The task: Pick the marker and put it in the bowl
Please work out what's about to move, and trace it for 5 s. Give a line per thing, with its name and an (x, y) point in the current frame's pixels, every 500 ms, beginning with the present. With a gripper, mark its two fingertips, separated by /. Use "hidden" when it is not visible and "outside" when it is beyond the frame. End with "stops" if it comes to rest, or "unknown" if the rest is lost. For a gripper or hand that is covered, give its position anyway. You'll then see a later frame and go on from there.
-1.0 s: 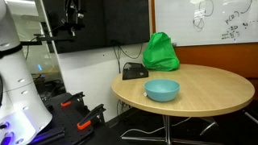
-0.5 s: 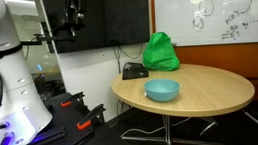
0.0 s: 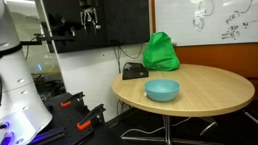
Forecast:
light blue bowl: (162, 90) (162, 90) (162, 90) (162, 90) (162, 90) (163, 90) (166, 91) (167, 91) (167, 90) (168, 89) (170, 91)
black robot gripper: (86, 33)/(96, 33) (102, 50)/(112, 51) (116, 64)/(125, 64) (127, 74)/(136, 72) (134, 80)/(144, 78) (141, 84)/(151, 82) (145, 85)/(156, 82) (146, 86)/(156, 84) (147, 86)/(157, 85) (149, 87)/(157, 86) (150, 87)/(155, 86)

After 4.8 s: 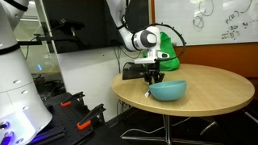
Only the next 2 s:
purple and white marker: (151, 91) (146, 88) (149, 80) (159, 80) (164, 81)
light blue bowl: (168, 90) (173, 93) stops
black robot gripper: (151, 87)/(156, 86) (149, 87)/(152, 86) (153, 78)/(156, 77) (165, 78)/(167, 77) (171, 79)/(175, 77)

